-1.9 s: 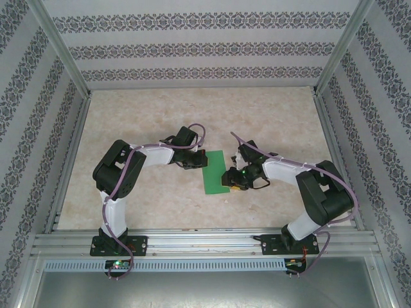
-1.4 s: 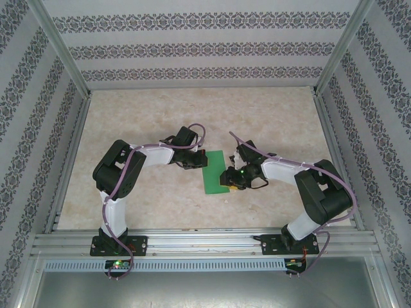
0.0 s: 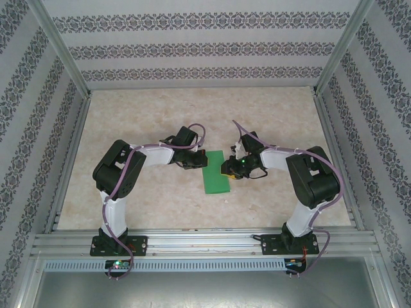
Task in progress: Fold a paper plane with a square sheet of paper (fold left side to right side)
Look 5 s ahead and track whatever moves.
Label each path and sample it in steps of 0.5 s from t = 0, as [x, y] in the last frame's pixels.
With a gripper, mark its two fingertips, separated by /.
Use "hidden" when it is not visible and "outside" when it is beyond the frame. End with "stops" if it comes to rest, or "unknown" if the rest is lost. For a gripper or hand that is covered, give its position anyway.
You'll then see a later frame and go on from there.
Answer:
robot's left gripper: [207, 165]/[207, 165] [205, 165]/[207, 164] [198, 164]/[207, 168] [214, 183]/[224, 194] [218, 181]/[228, 193] [219, 181]/[225, 190] [222, 185]/[223, 187] [221, 183]/[221, 183] [213, 181]/[213, 181] [213, 180]/[214, 181] [210, 179]/[210, 179]
robot's right gripper: [221, 173]/[225, 175] [223, 175]/[223, 175] [223, 174]/[223, 174] [224, 175]/[224, 175] [224, 175]/[224, 175] [224, 174]/[224, 174] [223, 174]/[224, 174] [233, 156]/[238, 160] [230, 183]/[230, 183] [222, 191]/[222, 191] [223, 192]/[223, 192]

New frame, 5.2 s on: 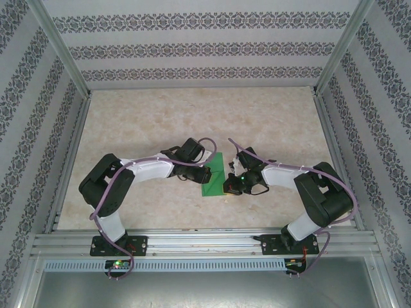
robot's left gripper: [209, 179]/[209, 179] [208, 178]/[208, 178] [208, 178]/[208, 178] [208, 179]/[208, 179] [208, 179]/[208, 179] [208, 179]/[208, 179] [208, 178]/[208, 179] [205, 175]/[209, 177] [202, 178]/[204, 178] [208, 188]/[210, 188] [207, 191]/[208, 191]
robot's right gripper: [224, 192]/[224, 192] [224, 192]/[224, 192] [224, 192]/[224, 192] [222, 180]/[222, 180] [214, 177]/[214, 177] stops

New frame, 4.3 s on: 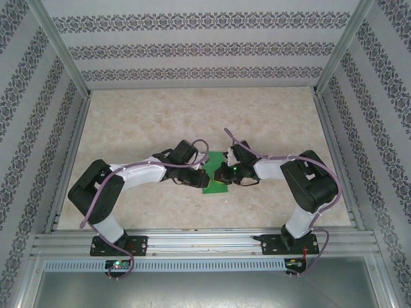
robot's left gripper: [207, 185]/[209, 185] [208, 189]/[210, 189] [207, 191]/[208, 191] [206, 190]/[206, 190] [206, 190]/[206, 190] [207, 190]/[207, 190] [207, 189]/[207, 189] [208, 189]/[208, 189] [208, 189]/[208, 189] [213, 183]/[213, 183] [218, 184]/[218, 184]
robot's right gripper: [214, 180]/[214, 180] [214, 180]/[214, 180] [214, 180]/[214, 180] [215, 180]/[215, 180] [209, 184]/[209, 184] [211, 184]/[211, 184] [222, 177]/[222, 177] [232, 171]/[232, 171] [220, 173]/[220, 173] stops

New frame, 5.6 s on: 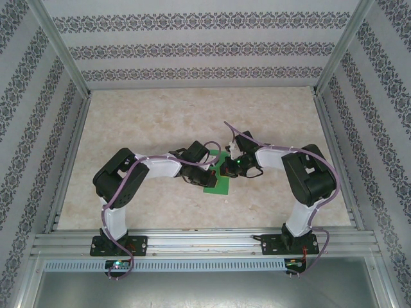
green paper sheet: [218, 173] [218, 172] [218, 172] [218, 172] [221, 170] [222, 170] [222, 170] [222, 169] [221, 169] [221, 161] [222, 135]
robot's left gripper: [215, 186]/[215, 186] [213, 186]/[213, 186] [206, 187]/[206, 187] [201, 188]/[201, 188] [198, 184]/[203, 185] [207, 173]/[213, 174] [212, 172]/[212, 172] [211, 168]/[211, 168] [211, 168]/[211, 168] [198, 156]/[205, 157] [178, 141]/[189, 141]
robot's right gripper: [221, 175]/[221, 175] [221, 175]/[221, 175] [221, 175]/[221, 175] [221, 175]/[221, 175] [225, 163]/[232, 165] [241, 165]/[251, 169] [239, 168]/[247, 172] [226, 169]/[233, 173] [221, 167]/[224, 169] [224, 162]/[224, 162] [227, 136]/[227, 136]

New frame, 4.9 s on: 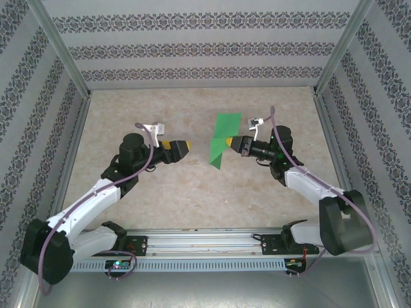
green paper sheet: [223, 139] [215, 122] [211, 121] [210, 125] [201, 133] [197, 148] [193, 162] [192, 173] [196, 174] stops
robot's left gripper: [178, 143]/[190, 144] [193, 139]/[199, 140] [201, 136]/[203, 136] [202, 136]/[202, 136] [190, 145]/[190, 145] [176, 164]/[176, 164] [180, 172]/[180, 172] [197, 179]/[200, 180] [205, 171]/[217, 172] [181, 155]/[194, 153] [160, 156]/[174, 153]
robot's right gripper: [226, 141]/[226, 141] [218, 129]/[218, 129] [214, 127]/[214, 127] [216, 129]/[218, 128] [243, 136]/[251, 136] [268, 149]/[284, 154] [271, 150]/[293, 158] [268, 151]/[289, 158] [261, 156]/[279, 163] [245, 164]/[256, 169] [222, 173]/[227, 174]

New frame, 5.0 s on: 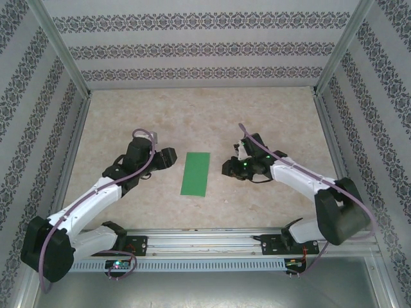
robot's left gripper: [161, 156]/[174, 153] [155, 160]/[169, 158] [154, 161]/[168, 158] [160, 167]/[173, 165] [182, 175]/[190, 173] [185, 178]/[193, 176] [186, 183]/[194, 181] [189, 181]/[197, 178] [188, 177]/[197, 174] [188, 176]/[195, 173] [191, 175]/[192, 175]
robot's right gripper: [222, 172]/[227, 174] [211, 176]/[211, 176] [204, 176]/[204, 176] [206, 177]/[206, 177] stops

